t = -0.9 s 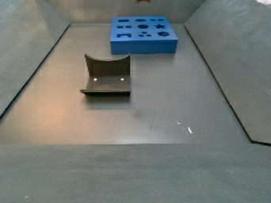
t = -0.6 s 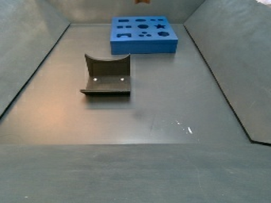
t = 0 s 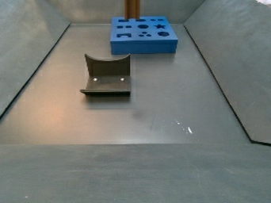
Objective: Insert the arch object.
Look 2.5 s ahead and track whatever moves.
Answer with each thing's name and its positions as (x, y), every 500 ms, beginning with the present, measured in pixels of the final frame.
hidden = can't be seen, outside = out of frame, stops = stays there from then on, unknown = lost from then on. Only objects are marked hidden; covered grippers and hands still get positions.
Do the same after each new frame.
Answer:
brown arch peg: (132, 9) (126, 13) (122, 16) (123, 17) (124, 18) (124, 19)

